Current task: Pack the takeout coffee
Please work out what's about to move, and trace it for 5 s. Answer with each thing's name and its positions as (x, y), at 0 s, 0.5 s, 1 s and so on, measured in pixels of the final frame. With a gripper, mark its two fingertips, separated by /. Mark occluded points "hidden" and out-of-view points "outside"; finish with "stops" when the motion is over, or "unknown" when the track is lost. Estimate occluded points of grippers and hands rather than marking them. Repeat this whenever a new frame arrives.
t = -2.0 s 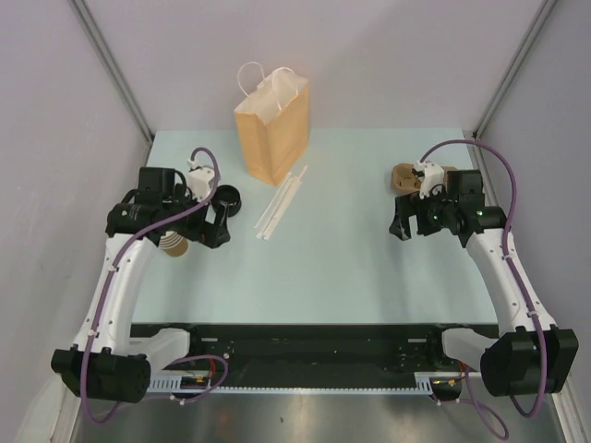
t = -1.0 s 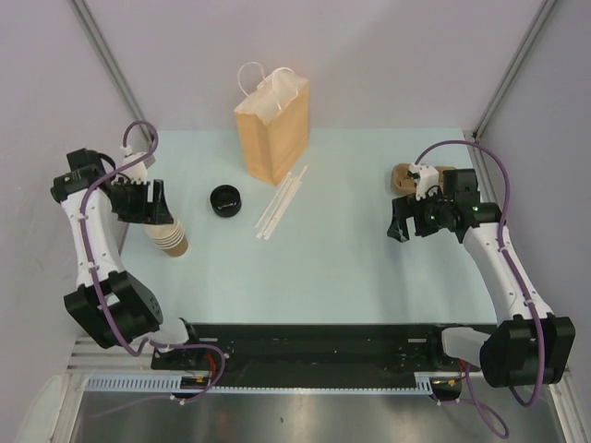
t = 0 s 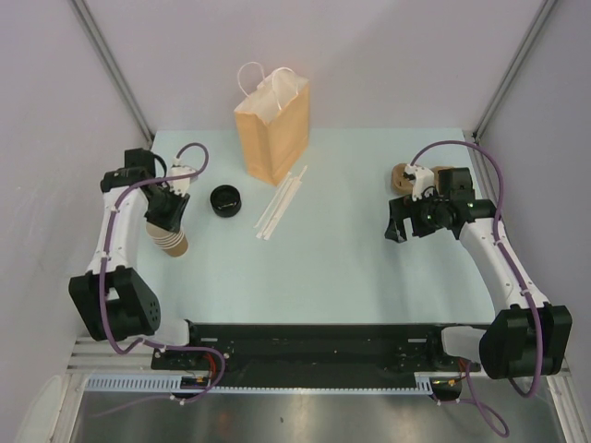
brown paper cup: (164, 232) (164, 233) (164, 235) (162, 238) (157, 232) (162, 237) (168, 242) (170, 243) (172, 245) stops
stack of paper cups: (168, 238) (169, 239) (170, 242) (167, 245) (162, 238) (167, 244) (174, 249) (176, 250) (178, 252) stops
robot's left gripper: (173, 228)/(179, 231) (176, 232)/(176, 232) (172, 230)/(172, 230) (167, 227)/(167, 227) (162, 229)/(162, 229) (162, 231)/(162, 231) (170, 240)/(170, 240) (172, 241)/(172, 241) (173, 245)/(173, 245) (175, 245)/(175, 245) (180, 247)/(180, 247)
robot's right gripper: (386, 235)/(412, 226) (386, 235)/(411, 226) (386, 235)/(411, 226) (386, 235)/(411, 226) (380, 237)/(405, 227) (354, 237)/(376, 224) (267, 221)/(278, 218) (203, 228)/(212, 231) (192, 239)/(203, 244) (186, 238)/(197, 243) (184, 237)/(196, 244)

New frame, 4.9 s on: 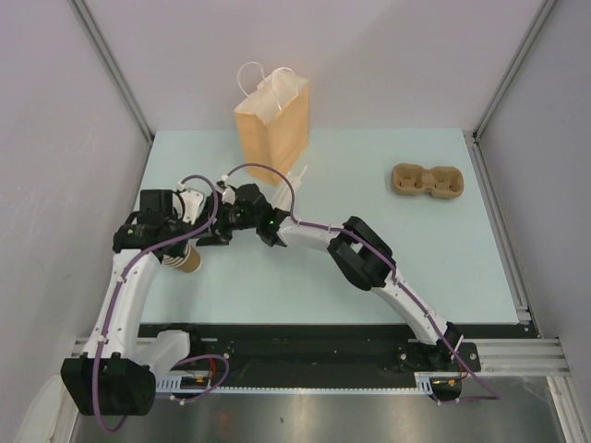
brown paper cup: (175, 248) (175, 248) (175, 248) (175, 248) (175, 249) (175, 249) (175, 249) (175, 250) (173, 260) (174, 268) (175, 272)
stack of paper cups: (181, 255) (182, 255) (182, 255) (182, 255) (182, 256) (182, 256) (182, 256) (181, 256) (178, 268) (180, 277) (181, 282)
robot's right gripper: (185, 238)/(196, 244) (182, 239)/(193, 245) (189, 235)/(198, 242) (188, 237)/(197, 243) (185, 238)/(194, 244) (187, 241)/(196, 247) (185, 237)/(192, 244) (186, 242)/(193, 247) (183, 245)/(192, 249) (183, 247)/(193, 251) (184, 251)/(194, 255)

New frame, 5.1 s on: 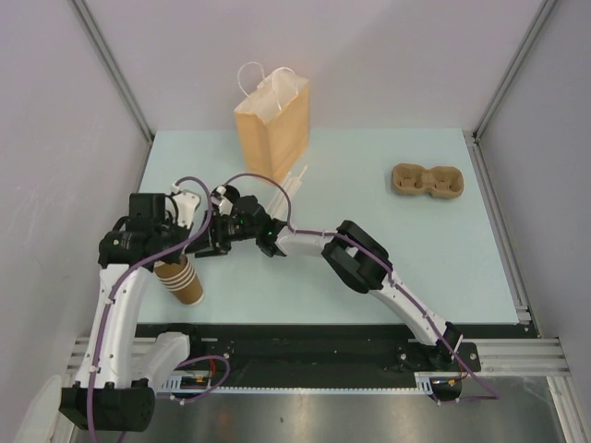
brown paper cup: (175, 272) (170, 270) (159, 233) (220, 223) (295, 218) (322, 227) (321, 232) (319, 238) stops
robot's left gripper: (177, 251)/(177, 251) (171, 247)/(171, 247) (164, 219)/(164, 219) (226, 209)/(226, 209) (308, 217)/(308, 217) (335, 229)/(335, 229) (329, 255)/(329, 255) (325, 253)/(327, 259) (323, 224)/(334, 251) (235, 184)/(246, 192) (230, 205)/(237, 209)
robot's right gripper: (185, 252)/(195, 256) (183, 250)/(193, 254) (192, 231)/(201, 236) (266, 178)/(273, 185) (367, 156)/(380, 166) (384, 172)/(398, 183) (384, 174)/(398, 185) (383, 173)/(398, 184) (381, 173)/(395, 183) (366, 178)/(382, 183) (364, 181)/(380, 185)

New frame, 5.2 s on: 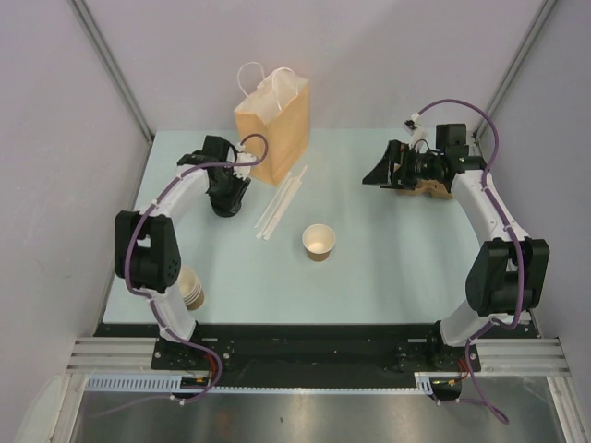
black cup lid: (225, 198) (225, 198) (225, 198) (223, 196) (222, 192) (242, 187) (281, 187) (285, 191) (290, 195) (295, 219) (298, 240)
robot's left gripper: (231, 207)/(238, 211) (234, 206)/(240, 209) (234, 205)/(238, 207) (236, 206)/(236, 206) (232, 197)/(232, 197) (253, 193)/(253, 193) (289, 183)/(289, 183) (287, 178)/(287, 178) (283, 204)/(283, 204) (291, 232)/(291, 232) (299, 258)/(299, 258)
robot's right gripper: (364, 181)/(380, 185) (364, 181)/(380, 185) (364, 181)/(380, 185) (364, 182)/(380, 186) (363, 182)/(380, 186) (362, 181)/(376, 185) (347, 177)/(358, 174) (332, 177)/(340, 168) (326, 173)/(334, 155) (317, 228)/(318, 182) (318, 267)/(304, 228)

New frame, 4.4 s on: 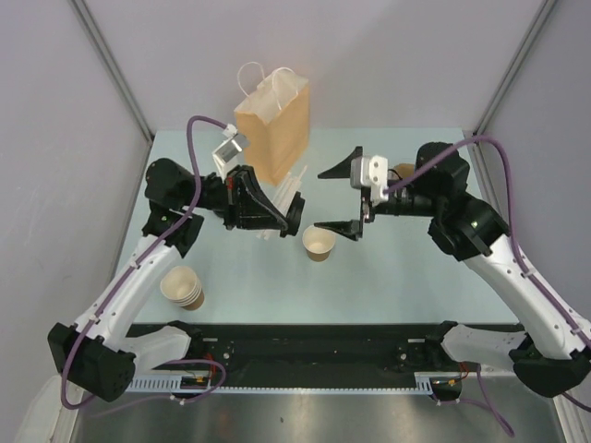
black cup lid: (295, 214) (297, 235) (300, 257) (305, 254) (322, 193) (319, 193) (316, 197) (317, 197) (321, 207) (322, 231) (319, 236)
robot's left gripper: (289, 225)/(289, 225) (298, 254)/(298, 254) (300, 266)/(300, 266) (295, 237)/(291, 243) (273, 165)/(279, 183) (302, 178)/(305, 190) (305, 181)/(307, 188) (310, 185)/(310, 185) (316, 191)/(316, 191) (319, 220)/(319, 220) (317, 225)/(317, 225)
robot's right gripper: (314, 221)/(318, 176) (319, 263)/(307, 222) (307, 271)/(298, 252) (307, 270)/(304, 263) (321, 194)/(323, 190) (317, 195)/(317, 194) (313, 200)/(313, 199) (313, 201)/(313, 199) (324, 192)/(326, 188) (352, 206)/(362, 206) (352, 227)/(358, 228)

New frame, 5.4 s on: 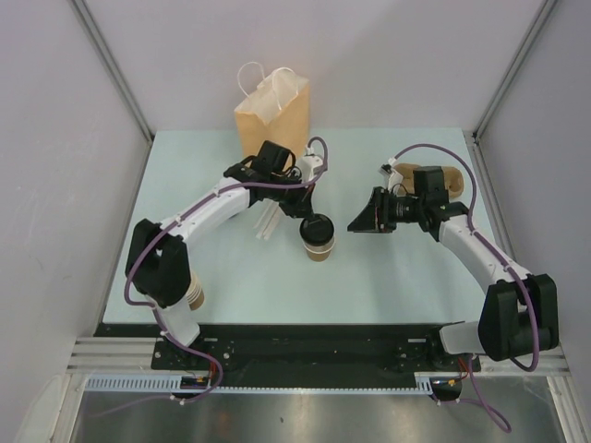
robot's left gripper: (314, 216)/(314, 216) (316, 223)/(316, 223) (316, 224)/(316, 224) (310, 216)/(318, 225) (311, 229)/(313, 230) (316, 236)/(317, 236) (314, 242)/(315, 241) stops
robot's right gripper: (348, 227)/(354, 228) (347, 226)/(352, 227) (346, 227)/(351, 228) (344, 227)/(349, 228) (328, 235)/(331, 236) (323, 236)/(325, 237) stops

